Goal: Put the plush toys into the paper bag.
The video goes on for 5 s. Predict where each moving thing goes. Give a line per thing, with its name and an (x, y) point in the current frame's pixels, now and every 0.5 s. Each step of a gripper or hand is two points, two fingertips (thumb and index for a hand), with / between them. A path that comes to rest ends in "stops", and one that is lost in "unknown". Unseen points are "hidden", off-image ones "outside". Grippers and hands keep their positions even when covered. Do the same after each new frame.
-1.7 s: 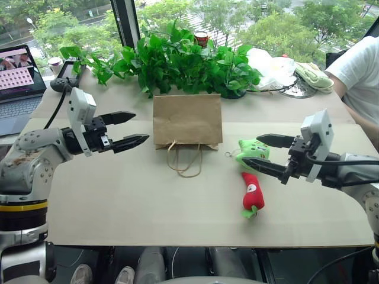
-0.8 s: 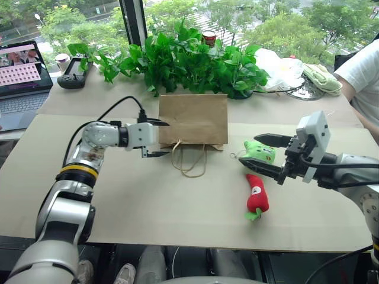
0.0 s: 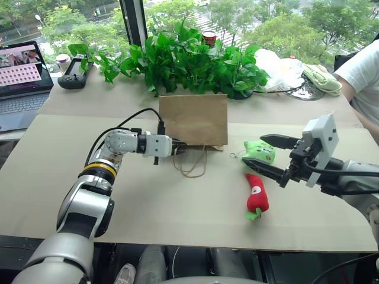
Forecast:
green plush toy: (259, 154) (257, 154) (256, 154) (256, 154) (256, 154) (255, 154) (255, 154) hidden (252, 155) (250, 148) (232, 142)
left gripper: (187, 144)/(187, 150) (186, 133)/(186, 137) (184, 122)/(184, 125) (185, 124)/(185, 126) (185, 118)/(185, 121) (184, 107)/(184, 110) (184, 103)/(184, 105) stops
right gripper: (259, 137)/(242, 159) (245, 143)/(228, 163) (232, 149)/(214, 167) (213, 152)/(205, 159) (202, 151)/(199, 154) (197, 153)/(195, 156) (208, 146)/(205, 149) (238, 140)/(231, 146) (253, 146)/(246, 155) (249, 144)/(246, 148) (232, 139)/(229, 142)

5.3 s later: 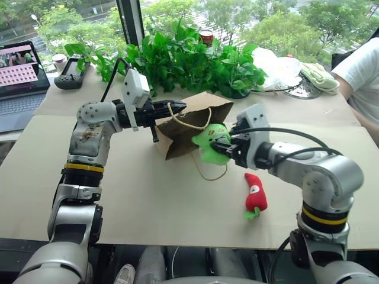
brown paper bag: (191, 124) (184, 124) (176, 123) (177, 123) (175, 123) stops
green plush toy: (213, 144) (207, 141) (201, 137) (201, 138) (197, 138) (196, 135) (205, 128) (214, 120) (216, 117) (208, 119) (201, 121)
right gripper: (214, 141)/(211, 144) (211, 127)/(205, 131) (207, 113)/(200, 118) (213, 126)/(201, 137) (204, 135)/(196, 143) (206, 134)/(203, 137) (216, 126)/(213, 129) (226, 118)/(224, 120) (228, 115)/(225, 118) (219, 117)/(217, 120) (211, 118)/(208, 122)

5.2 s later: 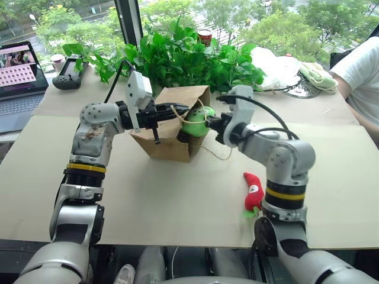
brown paper bag: (173, 124) (173, 124) (175, 127) stops
green plush toy: (198, 121) (187, 124) (179, 130) (181, 133) (182, 133) (182, 133) (182, 133) hidden hidden hidden hidden
red chili plush toy: (255, 195) (256, 195) (255, 195) (255, 195) (255, 193) (255, 190) (252, 176) (231, 162) (210, 147) (194, 137) (197, 139)
smartphone: hidden hidden hidden hidden hidden hidden (2, 112) (4, 116) (6, 121) (8, 125) hidden
left gripper: (189, 107)/(189, 109) (190, 108)/(190, 111) (190, 110)/(190, 112) (195, 115)/(195, 117) stops
right gripper: (207, 119)/(205, 122) (213, 115)/(203, 119) (250, 130)/(229, 135) (267, 172)/(248, 182) (264, 180)/(250, 188) (259, 179)/(251, 185) (253, 167)/(249, 170) (232, 153)/(228, 156) (210, 138)/(206, 142) (197, 128)/(190, 132) (217, 138)/(201, 141)
human hand: outside outside outside outside outside outside (2, 113)/(10, 122) (2, 118)/(10, 126) (1, 123)/(10, 131) (1, 127)/(11, 134) outside

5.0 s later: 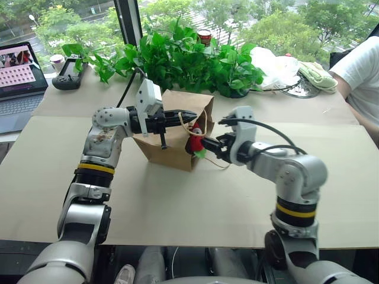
brown paper bag: (176, 130) (175, 130) (175, 130) (183, 128) (191, 127) (197, 128) (204, 128) (207, 128) (207, 128) (204, 129) (202, 129)
green plush toy: hidden hidden hidden hidden (198, 130) (203, 131) (209, 132) (211, 132) (211, 132) (210, 132) hidden
red chili plush toy: (197, 139) (198, 138) (197, 139) (205, 133) (210, 128) (206, 126) (202, 124) (201, 123) stops
smartphone: hidden (1, 109) (1, 109) (5, 111) (9, 113) stops
left gripper: (197, 114)/(197, 117) (197, 114)/(197, 117) (196, 114)/(196, 117) (197, 114)/(197, 116) (195, 111)/(197, 114) (187, 106)/(193, 110) (179, 100)/(189, 105) (169, 112)/(180, 118) (166, 134)/(175, 145) (174, 134)/(183, 148) (182, 134)/(193, 149)
right gripper: (217, 138)/(201, 141) (214, 154)/(200, 163) (209, 160)/(204, 165) (221, 152)/(218, 155) (233, 139)/(226, 144) (237, 123)/(221, 133) (241, 107)/(217, 121) (243, 109)/(222, 128) (234, 135)/(224, 149) (220, 138)/(218, 141) (204, 129)/(203, 131)
human hand: outside (0, 115)/(3, 122) (0, 115)/(3, 122) (2, 117)/(9, 123) (5, 118)/(14, 124) stops

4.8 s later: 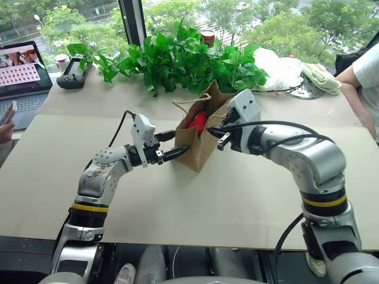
brown paper bag: (203, 129) (201, 127) (199, 125) (196, 125) (202, 123) (208, 123) (210, 122) (205, 150) (207, 164) stops
red chili plush toy: (198, 123) (196, 121) (193, 119) (191, 118) (194, 117) (200, 117) (204, 114) (204, 139) (205, 155) stops
left gripper: (179, 133)/(189, 147) (181, 134)/(193, 149) (180, 135)/(194, 149) (179, 135)/(192, 148) (181, 136)/(187, 142) (184, 136)/(185, 138) (184, 134)/(185, 137) (173, 148)/(173, 150) (173, 165)/(173, 167) (174, 162)/(174, 164) (161, 146)/(166, 170)
right gripper: (210, 128)/(207, 130) (201, 128)/(199, 130) (196, 126)/(194, 128) (192, 129)/(190, 131) (188, 132)/(186, 134) (188, 134)/(187, 135) (227, 140)/(225, 142) (279, 122)/(277, 124) (274, 133)/(272, 134) (270, 138)/(268, 140) (268, 141)/(266, 143)

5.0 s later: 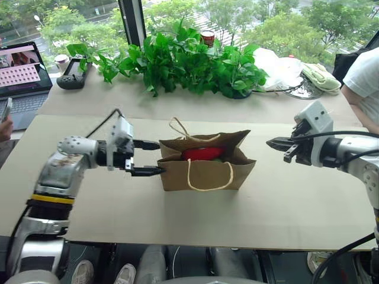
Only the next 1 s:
left gripper: (161, 146)/(166, 170) (149, 136)/(151, 160) (140, 128)/(140, 152)
right gripper: (268, 141)/(266, 143) (267, 135)/(266, 137) (265, 133)/(264, 135)

